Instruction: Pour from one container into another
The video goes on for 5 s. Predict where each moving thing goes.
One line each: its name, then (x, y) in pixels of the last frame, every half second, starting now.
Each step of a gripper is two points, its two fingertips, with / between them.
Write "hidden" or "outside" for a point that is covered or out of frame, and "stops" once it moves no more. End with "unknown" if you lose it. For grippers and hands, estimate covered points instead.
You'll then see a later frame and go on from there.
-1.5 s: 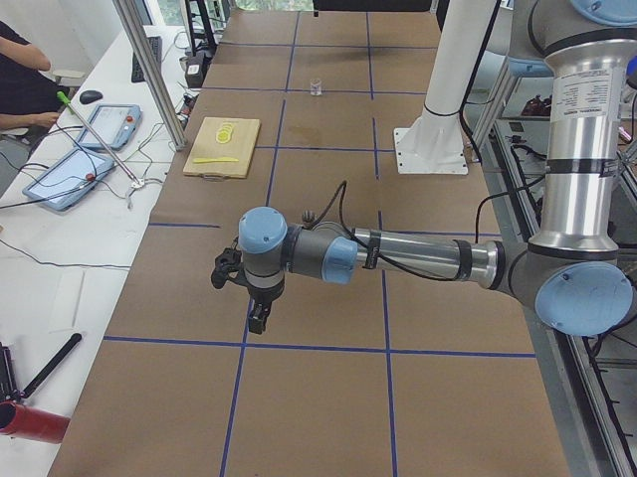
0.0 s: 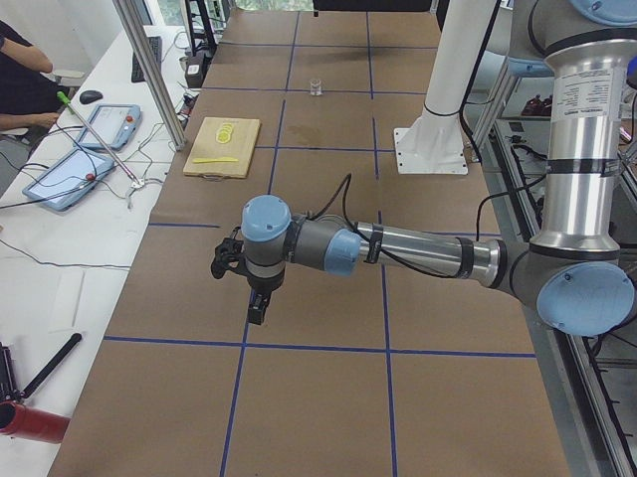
robot's left gripper: (259, 320)/(272, 287) (260, 316)/(272, 283) (259, 300)/(273, 268) (250, 278)/(268, 249) (252, 256)/(266, 229) (266, 230)/(275, 205) (285, 218)/(290, 194) (303, 219)/(307, 197) (307, 233)/(309, 212) (307, 236)/(309, 215) (305, 240)/(307, 221)

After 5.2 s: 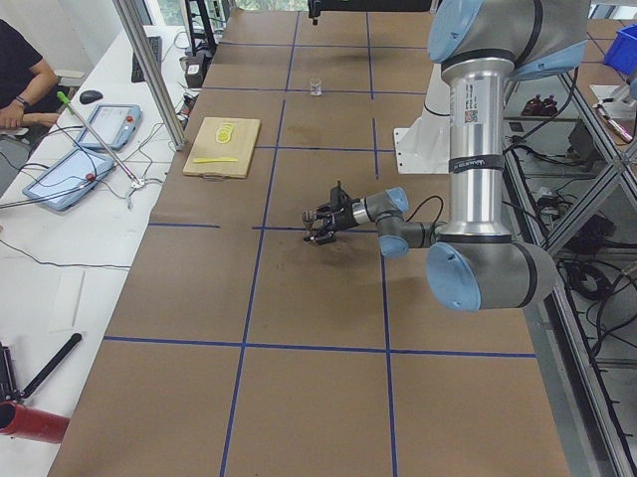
steel jigger: (309, 227) (309, 227) (309, 227) (309, 227) (309, 227) (309, 227) (308, 225) (306, 219) (304, 205) (303, 194) (303, 192)
robot's left gripper: (304, 239)/(306, 222) (300, 238)/(301, 223) (298, 237)/(299, 225) (299, 237)/(300, 226) (303, 236)/(304, 226) (304, 235)/(304, 229) (303, 233)/(304, 228) (303, 227)/(303, 222) (299, 212)/(299, 207) (298, 200)/(299, 195) (297, 198)/(298, 193)
robot's right gripper: (316, 27)/(312, 21) (316, 27)/(311, 21) (315, 28)/(311, 21) (315, 28)/(311, 21) (315, 28)/(311, 21) (315, 28)/(311, 21) (315, 28)/(311, 21) (315, 28)/(311, 21) (312, 32)/(308, 25) (314, 55)/(312, 48) (326, 72)/(324, 63)

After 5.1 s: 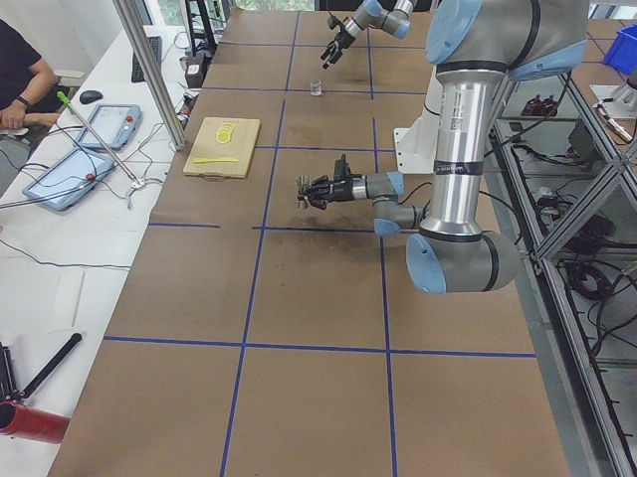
steel jigger: (303, 192) (303, 191) (303, 191) (303, 191) (303, 191) (303, 191) (303, 190) (303, 190) (303, 183) (304, 174) (305, 159)
robot's left gripper: (297, 197)/(298, 193) (297, 196)/(298, 192) (297, 196)/(298, 192) (297, 197)/(298, 192) (297, 196)/(298, 192) (297, 196)/(298, 192) (297, 196)/(298, 191) (297, 196)/(298, 191) (298, 194)/(299, 190) (299, 173)/(300, 169) (300, 161)/(301, 157)
robot's right gripper: (328, 74)/(325, 64) (336, 87)/(333, 75) (335, 91)/(332, 79) (327, 92)/(326, 81) (322, 93)/(322, 82) (315, 96)/(315, 85) (313, 97)/(313, 86) (312, 95)/(312, 87) (309, 92)/(309, 85) (304, 93)/(303, 86) (302, 101)/(300, 94)

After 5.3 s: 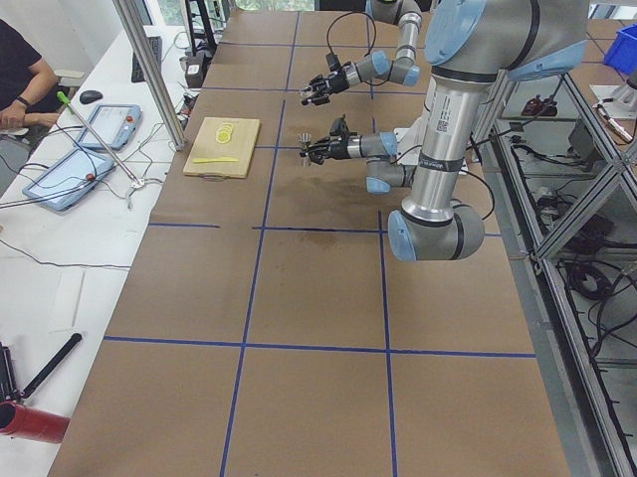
steel jigger: (306, 149) (305, 144) (305, 139) (305, 137) (305, 135) stops
robot's left gripper: (301, 153)/(302, 149) (300, 147)/(302, 144) (300, 145)/(302, 142) (301, 144)/(302, 141) (301, 141)/(302, 138) stops

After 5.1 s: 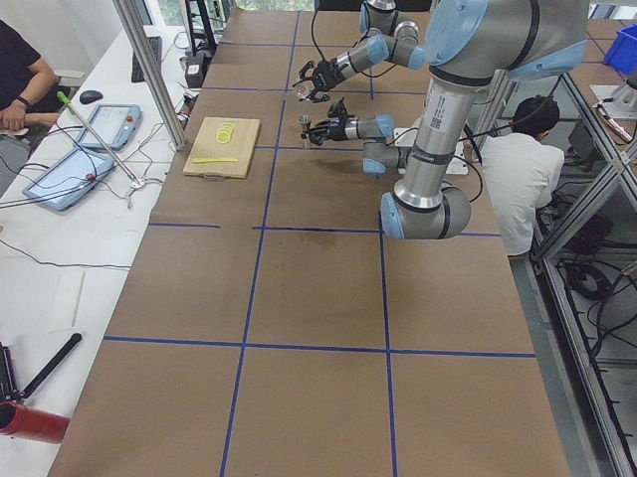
steel jigger: (306, 130) (306, 130) (306, 129) (306, 129) (306, 129) (306, 129) (306, 129) (307, 133) (309, 160) (311, 197) (311, 223)
small clear glass: (302, 90) (301, 92) (300, 93) (300, 93) (300, 92) (300, 91) (299, 87) (304, 77) (307, 72) stops
robot's left gripper: (301, 137)/(303, 134) (302, 136)/(303, 133) (302, 136)/(304, 133) (302, 136)/(304, 133) (302, 136)/(304, 133) (302, 136)/(304, 133) (302, 134)/(304, 131) (304, 136)/(306, 132) (303, 158)/(306, 154) (306, 207)/(308, 203) (306, 231)/(307, 226)
robot's right gripper: (299, 100)/(293, 88) (296, 102)/(290, 89) (296, 102)/(289, 90) (296, 101)/(289, 89) (296, 100)/(289, 89) (296, 100)/(289, 88) (296, 95)/(291, 83) (301, 85)/(298, 75) (302, 79)/(301, 71) stops

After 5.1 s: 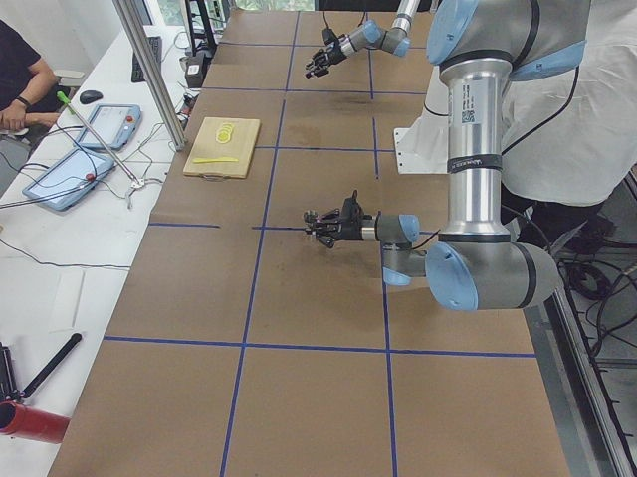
robot's left gripper: (306, 231)/(308, 226) (307, 227)/(309, 222) (310, 228)/(312, 223) (313, 228)/(315, 223) (313, 228)/(315, 224) (312, 229)/(314, 225) (312, 230)/(314, 225) (312, 230)/(314, 225) (313, 230)/(315, 225) (313, 231)/(316, 223) (316, 240)/(324, 221)

